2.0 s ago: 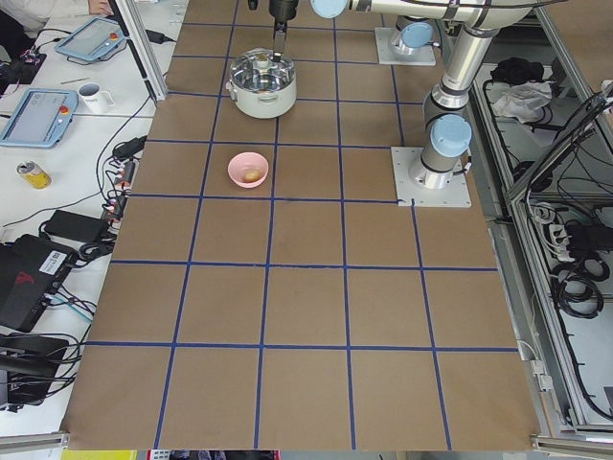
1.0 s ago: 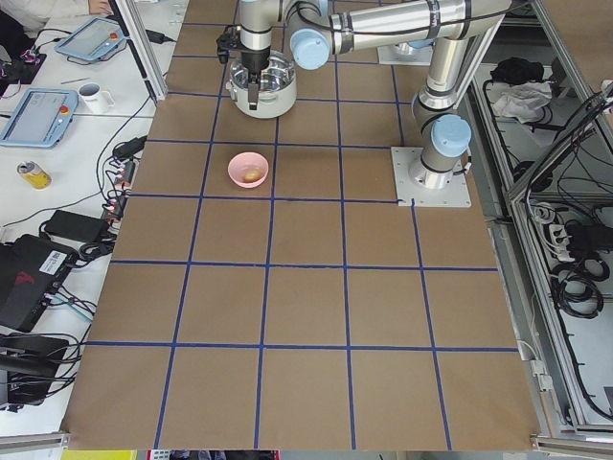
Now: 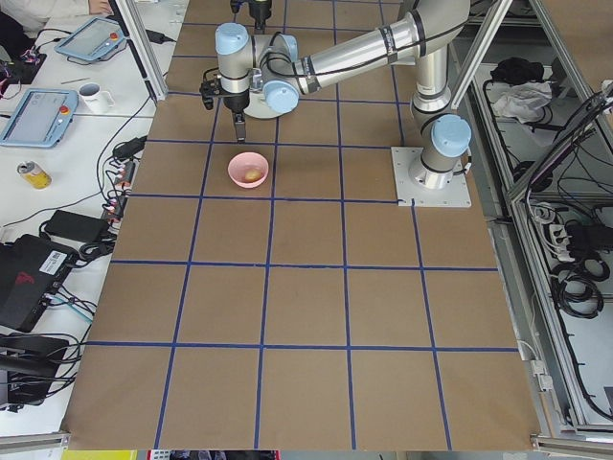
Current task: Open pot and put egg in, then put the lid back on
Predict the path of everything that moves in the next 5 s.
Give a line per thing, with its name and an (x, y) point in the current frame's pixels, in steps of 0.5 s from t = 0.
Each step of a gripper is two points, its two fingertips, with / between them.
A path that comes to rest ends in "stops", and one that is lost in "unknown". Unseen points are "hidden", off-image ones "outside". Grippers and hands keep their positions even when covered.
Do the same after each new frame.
brown egg: (252, 176) (252, 176) (252, 176) (252, 176) (252, 176) (252, 176) (252, 176) (252, 176) (252, 174) (246, 147) (240, 119)
glass pot lid: (262, 70) (262, 67) (262, 64) (263, 55) (263, 28) (263, 1) (264, 1) (265, 2) (265, 2) hidden hidden
robot's left gripper: (241, 143)/(238, 123) (238, 153)/(235, 134) (240, 164)/(236, 144) (246, 171)/(243, 151) (249, 173)/(247, 154) (251, 178)/(249, 159) (256, 181)/(254, 162) (257, 182)/(255, 164) (256, 179)/(255, 170) (253, 176)/(253, 167) (244, 143)/(245, 133)
robot's right gripper: (261, 58)/(263, 45) (266, 68)/(266, 55) (267, 69)/(267, 62) (265, 53)/(265, 46) (264, 8)/(263, 1) outside stops

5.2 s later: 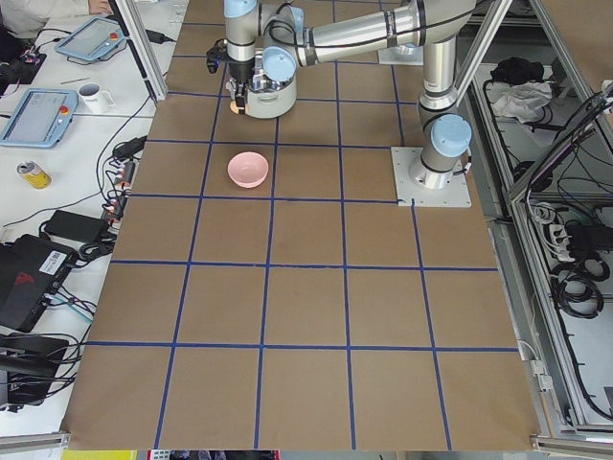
brown egg: (238, 107) (246, 90) (255, 74) (261, 64) (261, 72) (261, 79) (262, 82) stops
robot's left gripper: (243, 114)/(244, 106) (260, 63)/(263, 56) (268, 63)/(270, 55) (263, 70)/(263, 62) (262, 78)/(262, 70) (265, 85)/(265, 77) (266, 87)/(266, 80) (266, 89)/(266, 81) (266, 89)/(266, 81) (265, 89)/(265, 78) (260, 78)/(259, 62)

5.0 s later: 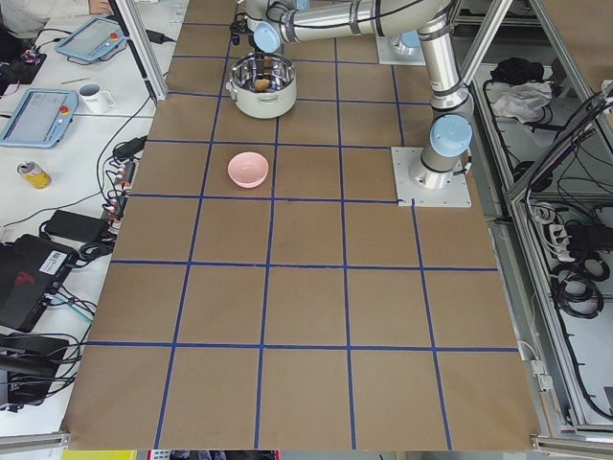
glass pot lid: hidden hidden hidden (262, 41) (262, 56) (262, 64) (262, 67) stops
robot's left gripper: (260, 79)/(260, 64) (256, 70)/(253, 53) (256, 75)/(252, 57) (259, 72)/(256, 53) (270, 65)/(270, 47) (284, 59)/(285, 41) (284, 59)/(285, 40) (281, 64)/(282, 45) stops
robot's right gripper: outside outside (272, 17)/(269, 11) (269, 37)/(265, 31) (267, 52)/(262, 46) (270, 62)/(265, 56) (269, 65)/(264, 59) stops

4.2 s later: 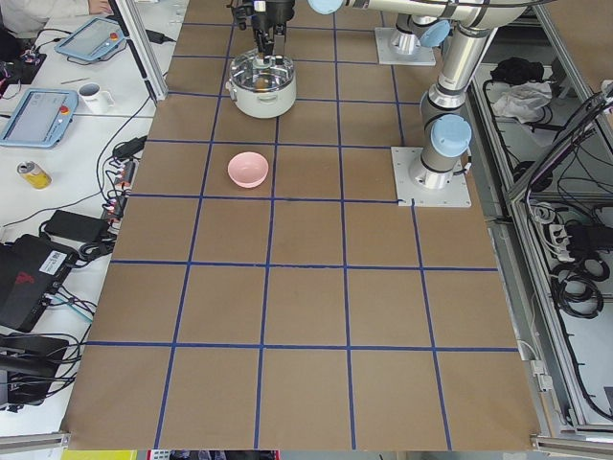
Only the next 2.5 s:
robot's right gripper: (268, 67)/(264, 60) (269, 67)/(264, 61) (269, 68)/(264, 61) (273, 63)/(264, 52) (274, 38)/(269, 26) (272, 2)/outside

